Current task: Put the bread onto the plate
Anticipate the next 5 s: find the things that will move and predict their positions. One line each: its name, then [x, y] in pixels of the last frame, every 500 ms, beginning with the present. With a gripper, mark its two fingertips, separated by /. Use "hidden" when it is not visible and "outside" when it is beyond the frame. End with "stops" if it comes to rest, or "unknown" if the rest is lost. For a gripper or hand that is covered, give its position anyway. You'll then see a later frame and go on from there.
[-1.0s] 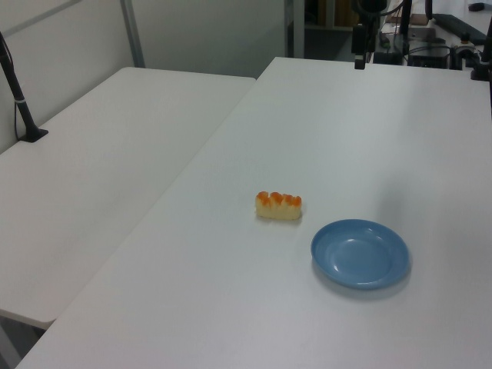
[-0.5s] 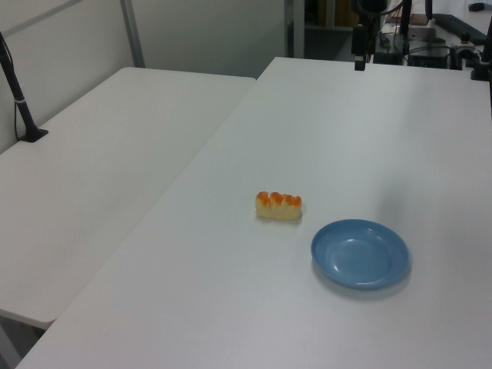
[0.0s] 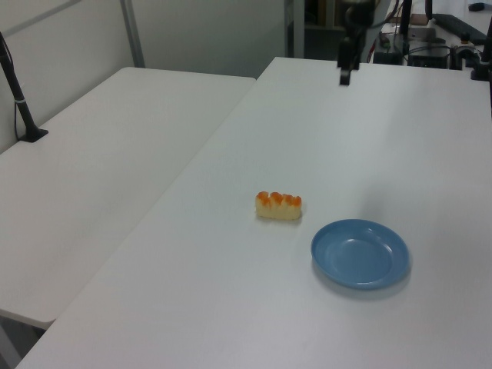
orange-topped bread roll: [278, 206] [278, 206] [278, 206] [277, 202] [291, 191] [336, 206] [359, 238] [363, 245] stops
gripper: [353, 74]/[344, 88] [308, 155]/[297, 174] [290, 193]/[279, 215] [286, 200]/[280, 212] [289, 189]/[286, 194] [343, 204]/[342, 210] [368, 232]/[368, 244] [357, 217]/[358, 246] [336, 151]/[328, 177] [355, 86]/[349, 105] [368, 65]/[360, 82]

